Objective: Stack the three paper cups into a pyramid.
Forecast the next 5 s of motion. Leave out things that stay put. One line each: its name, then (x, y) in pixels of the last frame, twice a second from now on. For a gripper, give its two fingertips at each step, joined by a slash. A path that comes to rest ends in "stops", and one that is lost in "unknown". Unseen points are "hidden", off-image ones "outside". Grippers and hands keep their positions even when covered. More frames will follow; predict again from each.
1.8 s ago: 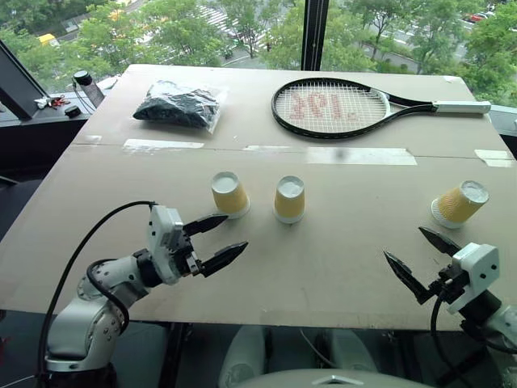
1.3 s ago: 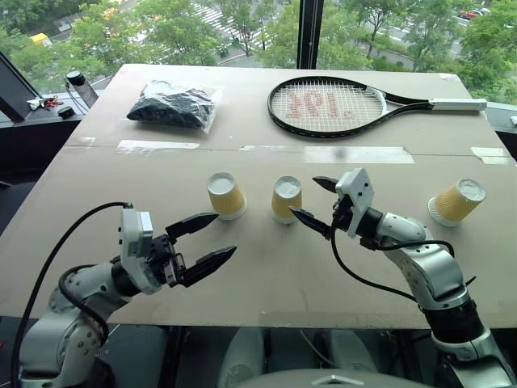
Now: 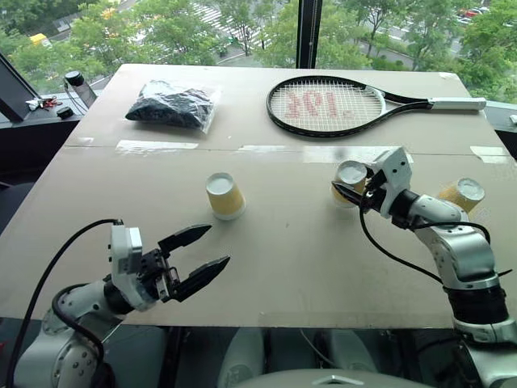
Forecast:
yellow paper cup: (229, 196) (229, 196) (229, 196) (229, 196) (235, 190) (241, 184) (268, 181) (293, 186) (312, 189) stops
yellow paper cup: (349, 184) (352, 193) (350, 195) stops
left gripper: (212, 226)/(230, 257) (203, 218)/(223, 246) (192, 209)/(215, 232) (187, 199)/(212, 218) (214, 182)/(235, 200) (240, 165)/(258, 182) (269, 163)/(285, 180) (296, 168)/(311, 186) (317, 171)/(330, 191) (318, 172)/(331, 191) (319, 170)/(333, 194)
right gripper: (351, 164)/(331, 182) (359, 169)/(339, 193) (362, 170)/(340, 200) (363, 176)/(343, 213) (375, 193)/(353, 233) (388, 210)/(363, 254) (396, 213)/(369, 256) (405, 218)/(375, 258) (418, 225)/(385, 262) (425, 221)/(397, 260) (429, 218)/(403, 259)

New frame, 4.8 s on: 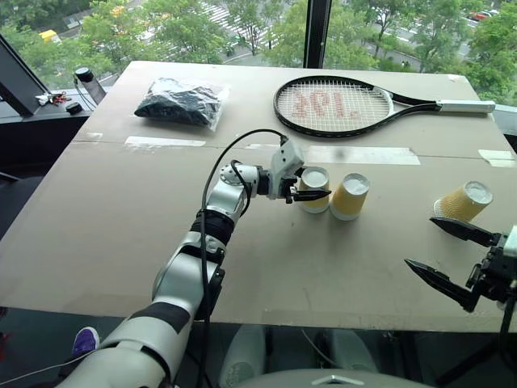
yellow paper cup: (459, 205) (459, 205) (459, 205) (459, 205) (459, 205) (460, 205) (365, 148) (339, 159) (337, 164) stops
left gripper: (318, 172)/(331, 192) (315, 167)/(329, 196) (293, 168)/(303, 199) (290, 186)/(292, 228) (282, 189)/(289, 230) (274, 184)/(283, 225) (234, 175)/(251, 207) (210, 208)/(225, 239) (196, 202)/(212, 234) (192, 189)/(206, 225) (208, 201)/(229, 225)
right gripper: (429, 219)/(405, 259) (433, 213)/(404, 251) (457, 195)/(419, 218) (477, 186)/(449, 190) (475, 183)/(448, 186) (475, 185)/(451, 189) (373, 118)/(350, 143) (341, 131)/(323, 157) (338, 135)/(321, 162) (338, 137)/(318, 175) (394, 146)/(374, 182)

